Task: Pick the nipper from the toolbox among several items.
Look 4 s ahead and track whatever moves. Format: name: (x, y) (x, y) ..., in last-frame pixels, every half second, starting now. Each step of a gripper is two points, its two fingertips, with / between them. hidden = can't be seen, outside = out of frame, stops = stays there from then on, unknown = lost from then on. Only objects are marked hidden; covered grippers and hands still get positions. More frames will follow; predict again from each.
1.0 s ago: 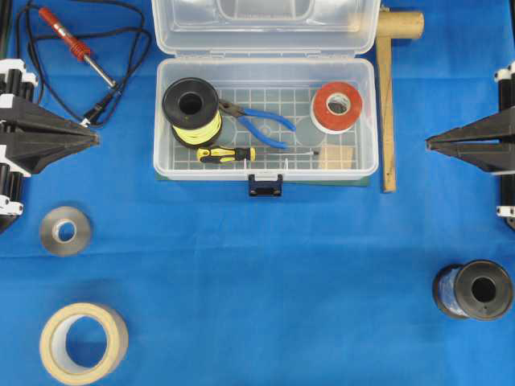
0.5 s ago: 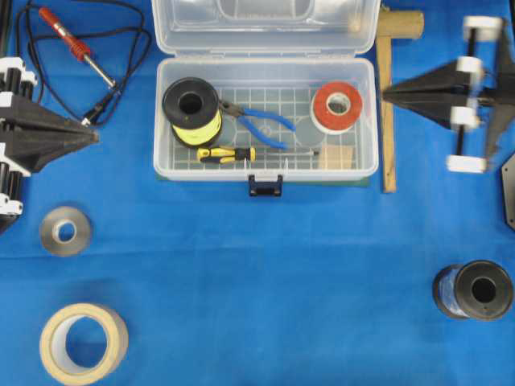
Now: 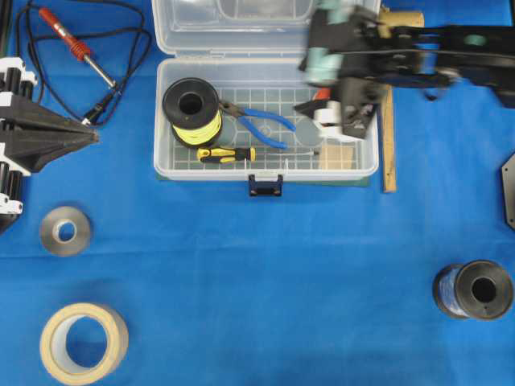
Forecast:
blue-handled nipper pliers: (257, 123) (257, 123) (257, 123) (254, 85) (259, 141) (263, 197) (268, 254) stops
right gripper: (295, 106)/(295, 110) (259, 107)/(259, 122) (256, 109)/(256, 118) (270, 71)/(270, 79) (274, 127)/(275, 138) (278, 183)/(279, 198) (282, 239)/(283, 258) (371, 180)/(373, 216) (445, 132)/(447, 180)

